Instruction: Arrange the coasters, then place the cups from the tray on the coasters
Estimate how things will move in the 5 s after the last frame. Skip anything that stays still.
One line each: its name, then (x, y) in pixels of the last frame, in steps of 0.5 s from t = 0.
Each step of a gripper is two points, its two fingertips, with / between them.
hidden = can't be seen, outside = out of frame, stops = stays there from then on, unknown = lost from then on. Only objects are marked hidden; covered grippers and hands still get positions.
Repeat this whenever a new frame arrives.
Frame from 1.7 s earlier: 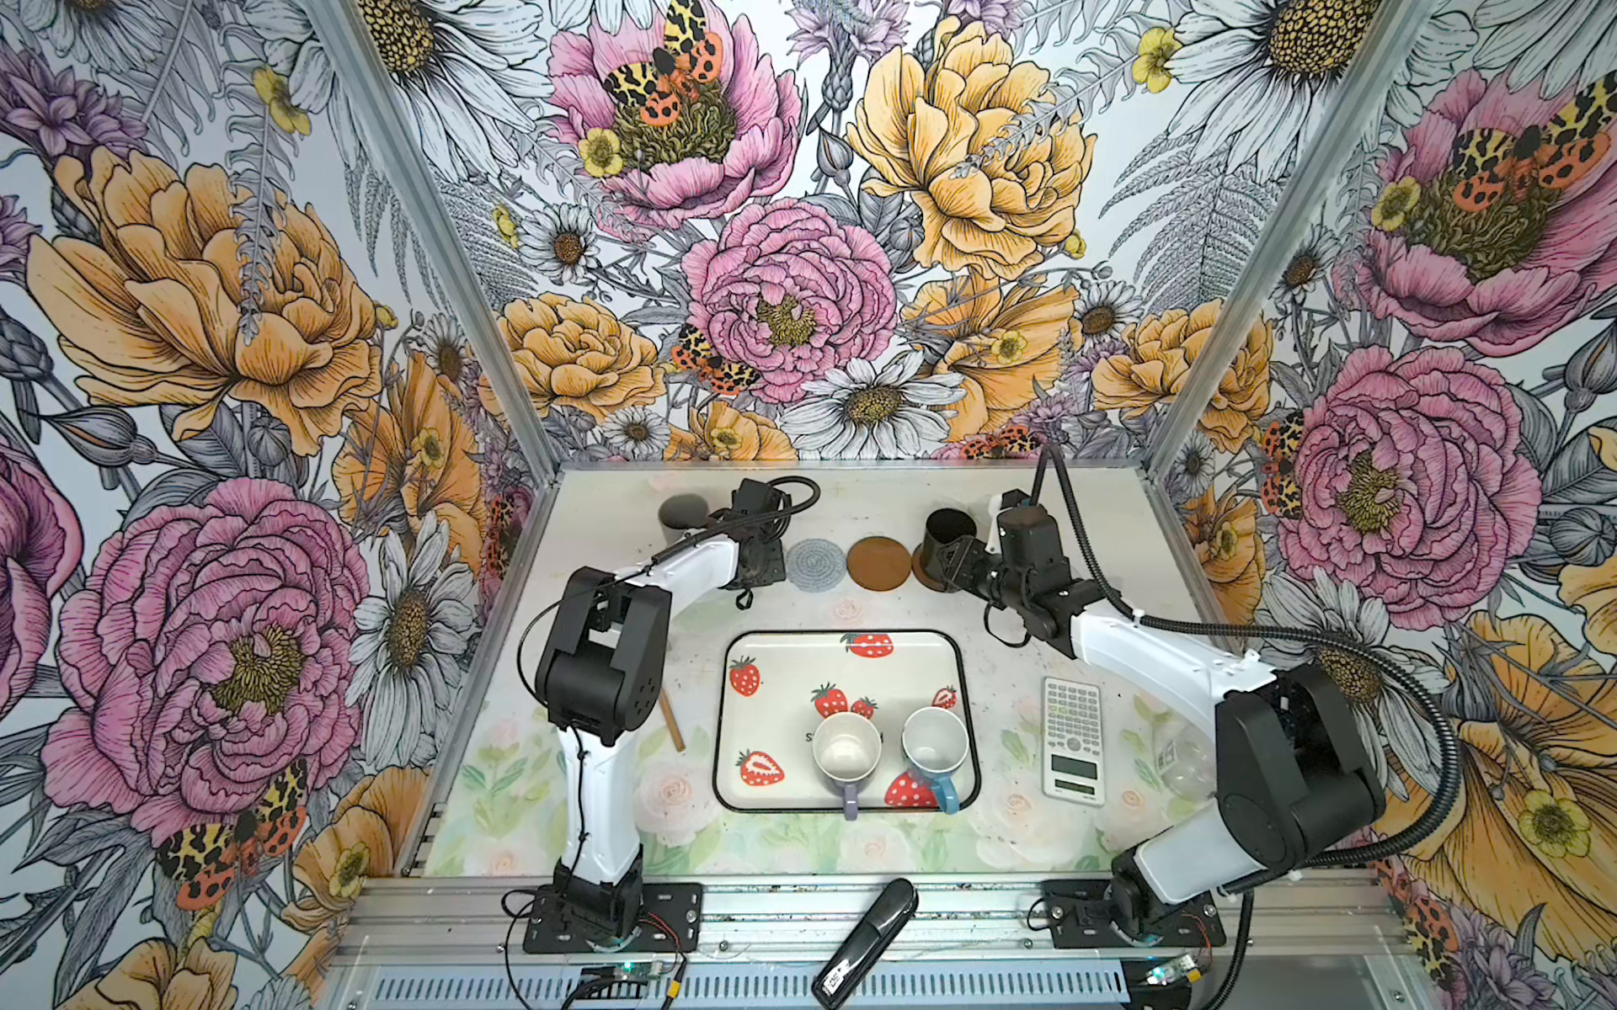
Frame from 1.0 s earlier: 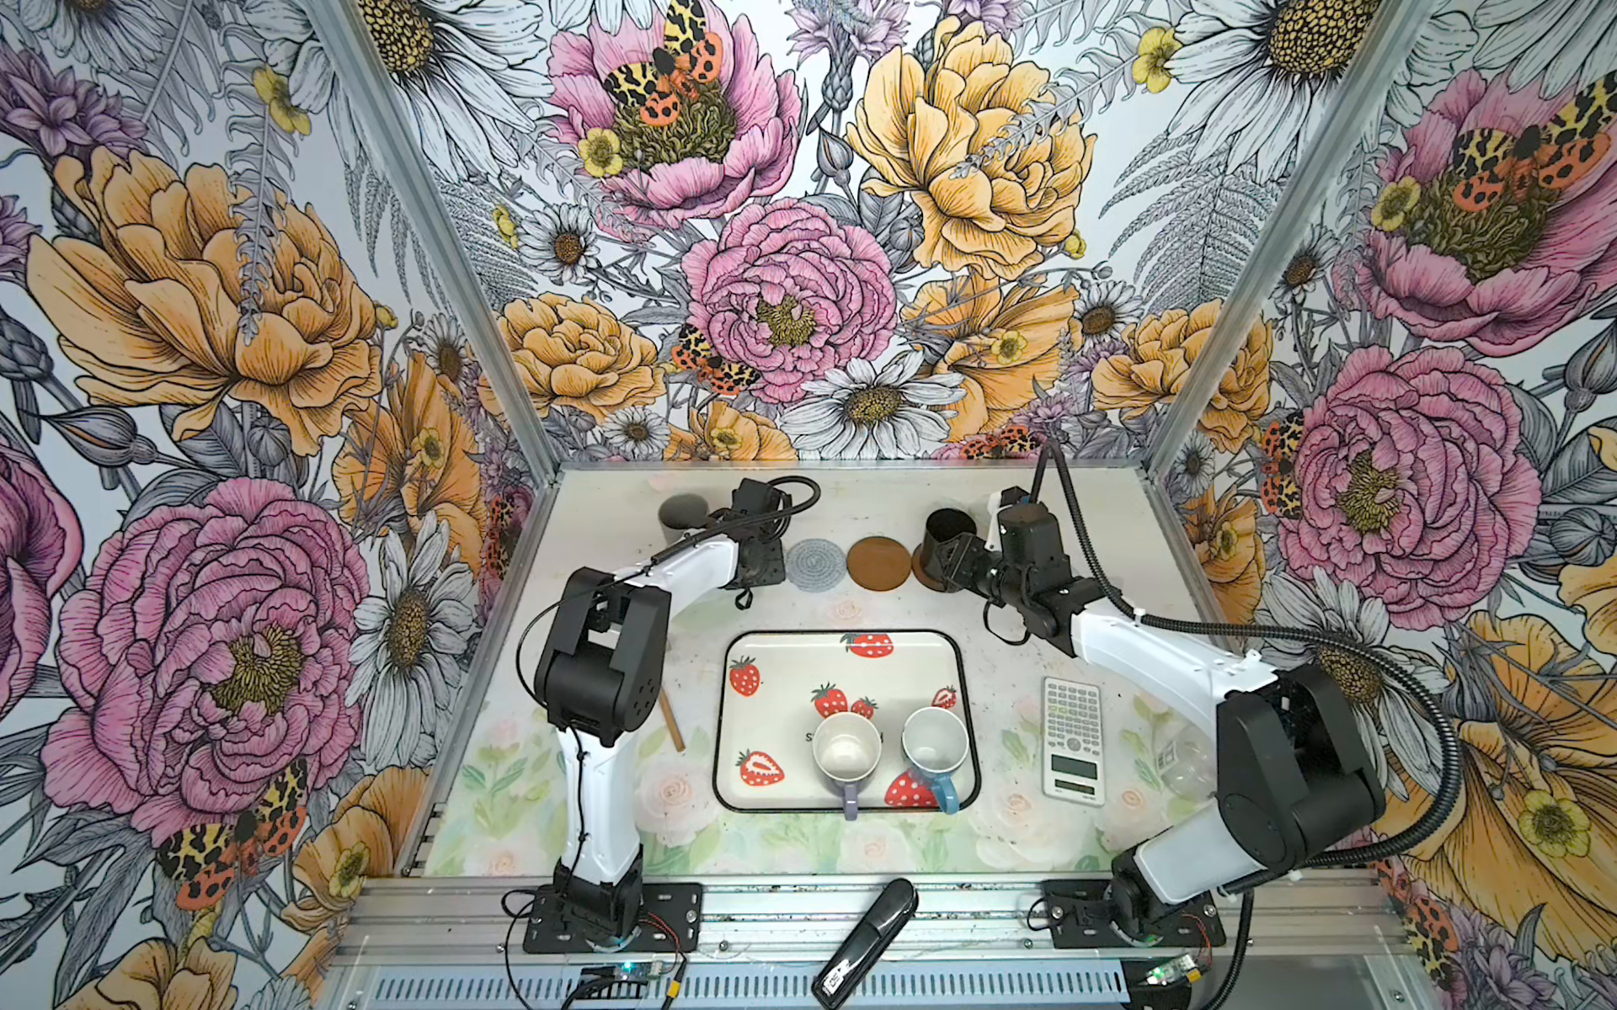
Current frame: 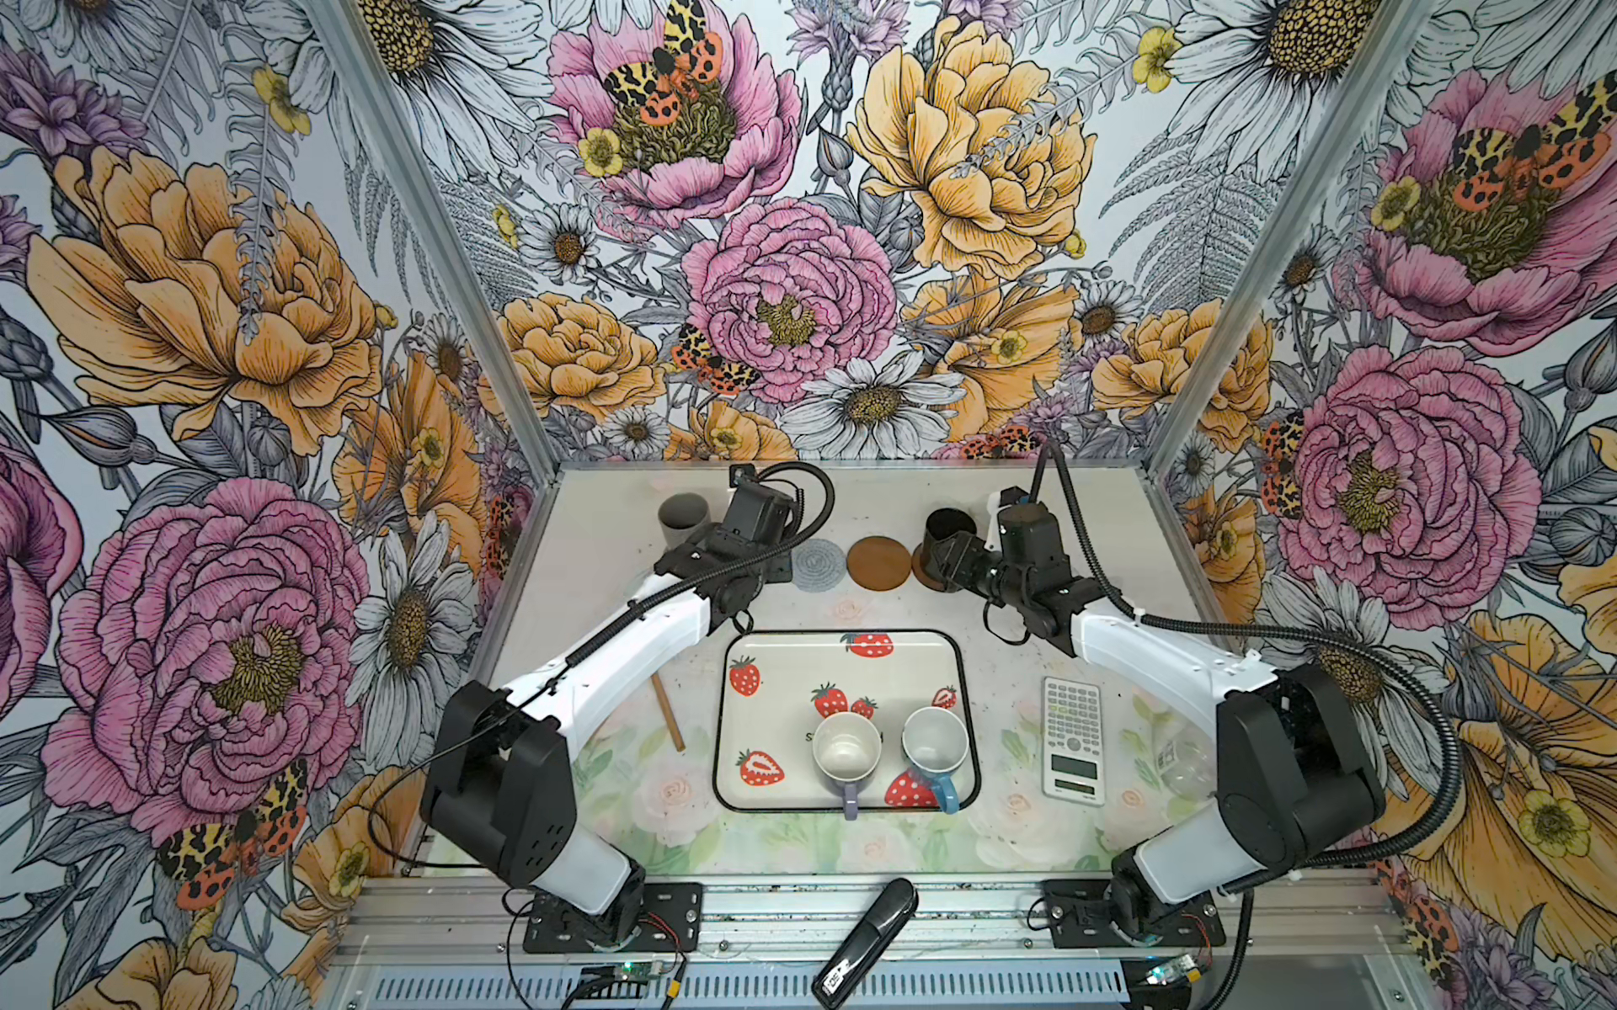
robot's left gripper: (739, 546)/(777, 544) (701, 556)/(756, 549) (705, 553)/(765, 548) (713, 555)/(773, 551) (717, 556)/(776, 551) (719, 556)/(778, 552) (722, 558)/(781, 554) stops
robot's right gripper: (935, 547)/(958, 559) (931, 535)/(956, 545) (945, 536)/(977, 538) (960, 653)/(994, 644) (940, 775)/(972, 757) (950, 813)/(985, 797) (939, 810)/(976, 796) (932, 798)/(969, 786) (929, 797)/(961, 787) (927, 794)/(951, 786) (934, 792)/(944, 788)

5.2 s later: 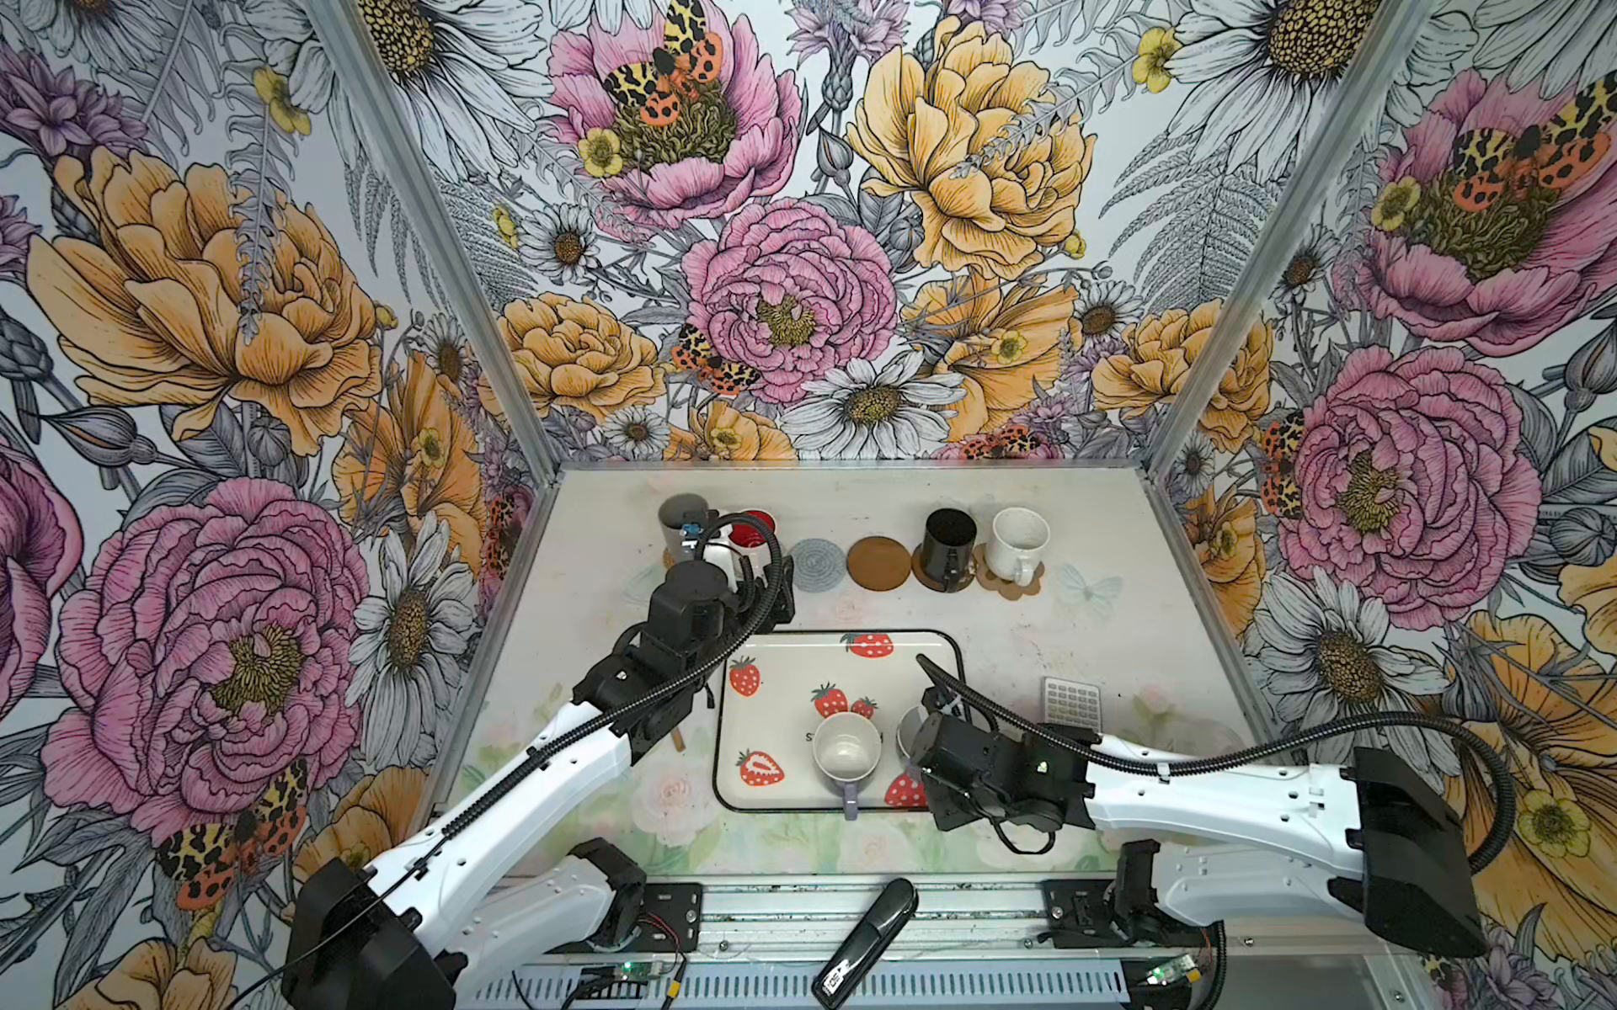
light blue mug: (930, 745) (928, 734) (925, 702) (939, 650) (946, 592) (934, 551) (907, 536) (894, 538) (887, 540) stops
robot's right gripper: (933, 791)/(943, 787) (932, 781)/(941, 777) (932, 746)/(942, 742) (943, 698)/(954, 695) (949, 629)/(959, 628) (932, 582)/(942, 581) (906, 563)/(915, 562) (896, 565)/(905, 564) (886, 573)/(894, 572) stops

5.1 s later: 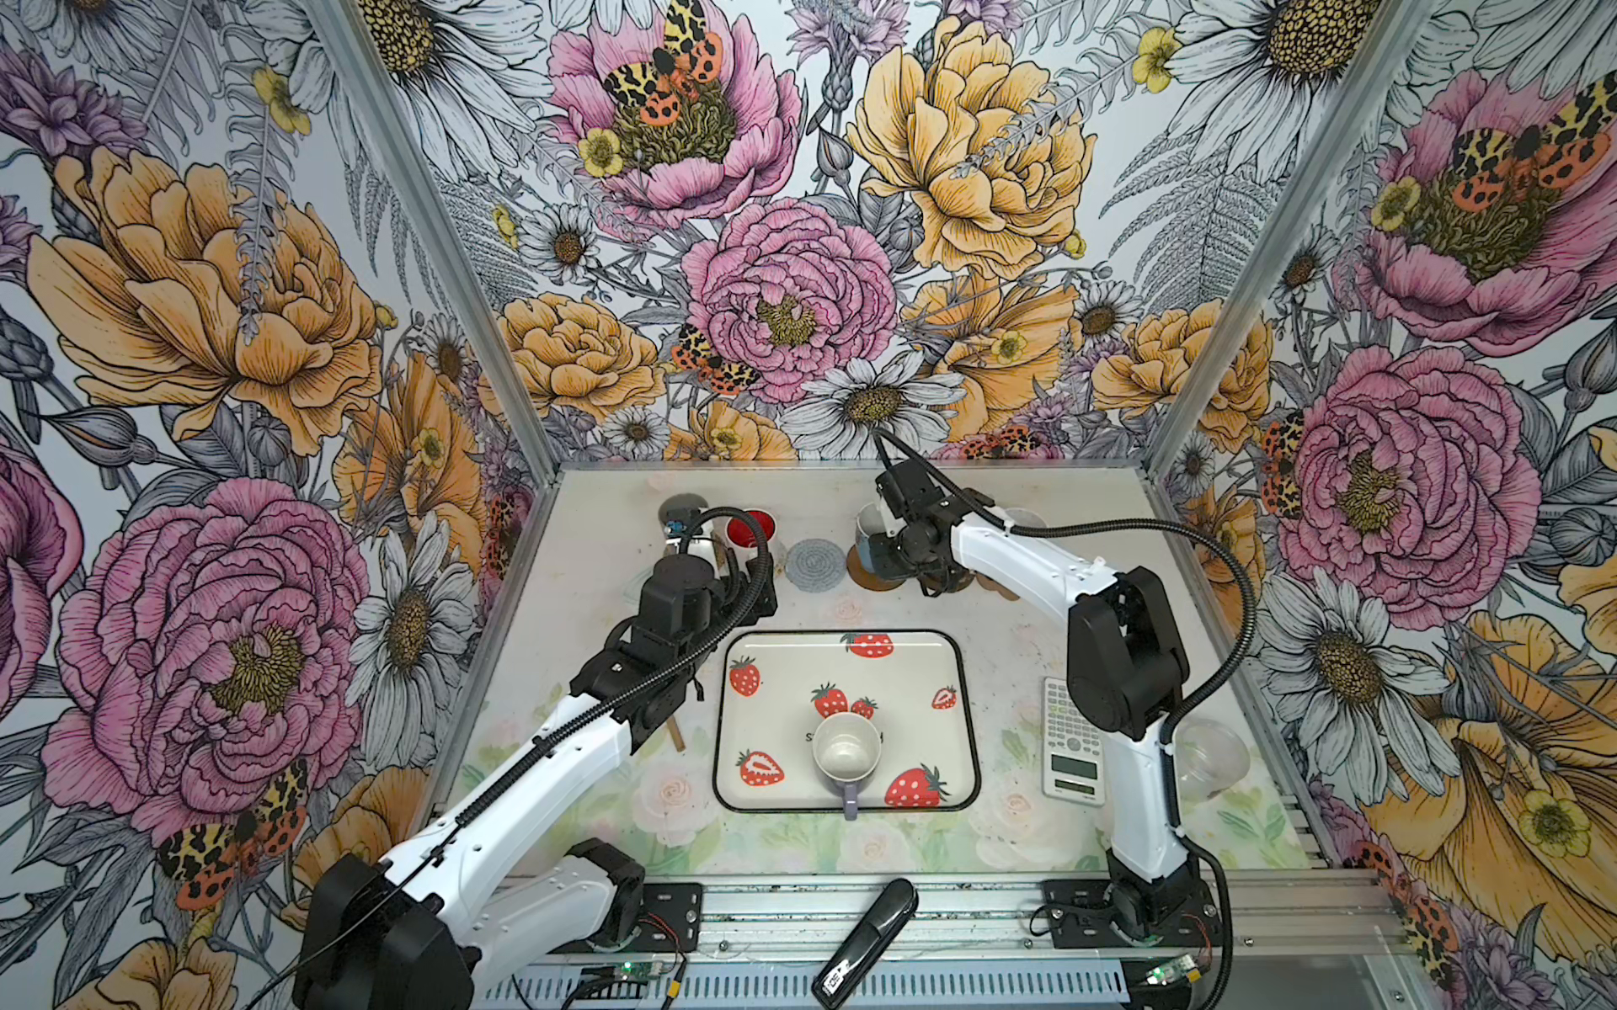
robot's right gripper: (882, 566)/(890, 565) (882, 569)/(891, 567) (884, 569)/(892, 567) (883, 569)/(891, 567) (883, 569)/(892, 567) (883, 569)/(892, 567) (883, 569)/(892, 567) (876, 568)/(897, 564) (877, 566)/(903, 561) (884, 558)/(920, 551) (900, 536)/(942, 536)

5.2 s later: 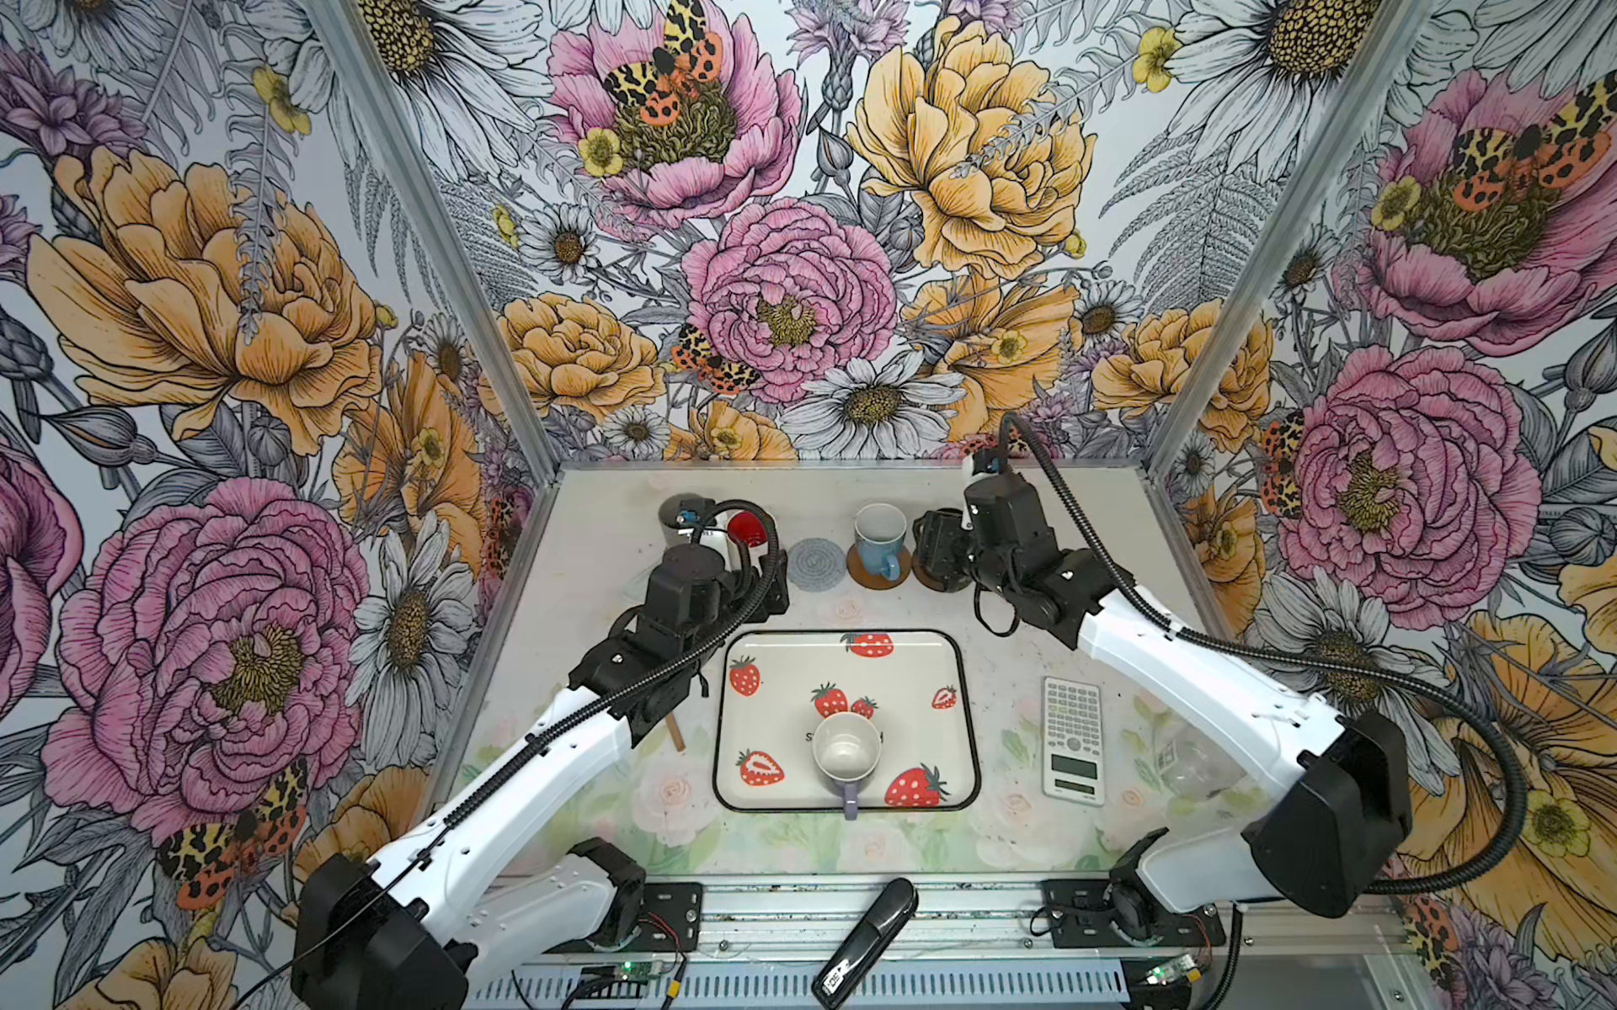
robot's left gripper: (723, 561)/(785, 557) (783, 560)/(846, 572) (800, 644)/(861, 673) (811, 734)/(866, 772) (802, 788)/(858, 824) (812, 788)/(863, 816) (816, 784)/(857, 804) (819, 785)/(847, 798) (822, 785)/(842, 794) (827, 784)/(837, 788) (826, 777)/(835, 781)

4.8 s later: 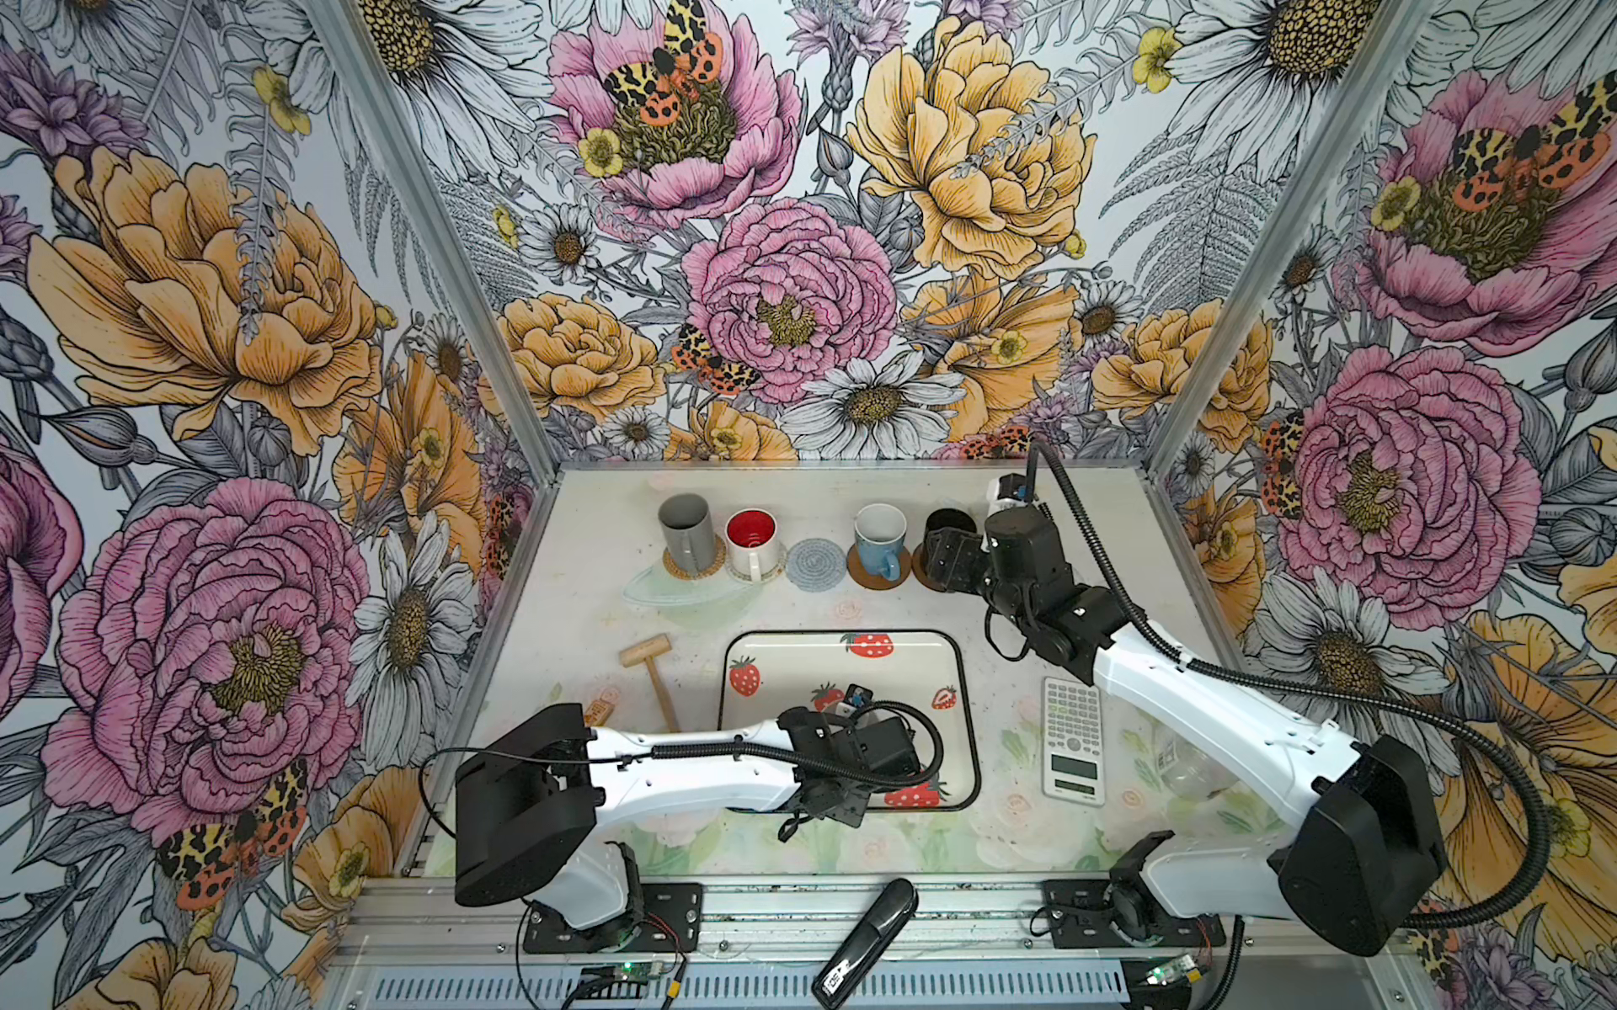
white mug with lavender handle: hidden (838, 724) (820, 683) (810, 634) (806, 585) (807, 548) stops
robot's left gripper: (827, 783)/(836, 787) (825, 765)/(835, 768) (808, 727)/(818, 729) (807, 678)/(817, 680) (801, 634)/(810, 636) (806, 599)/(815, 600) (813, 583)/(821, 584) stops
robot's right gripper: (932, 536)/(980, 547) (933, 537)/(982, 548) (945, 542)/(993, 553) (962, 542)/(1010, 555) (980, 544)/(1028, 560) (994, 545)/(1042, 562) (1005, 547)/(1053, 565) stops

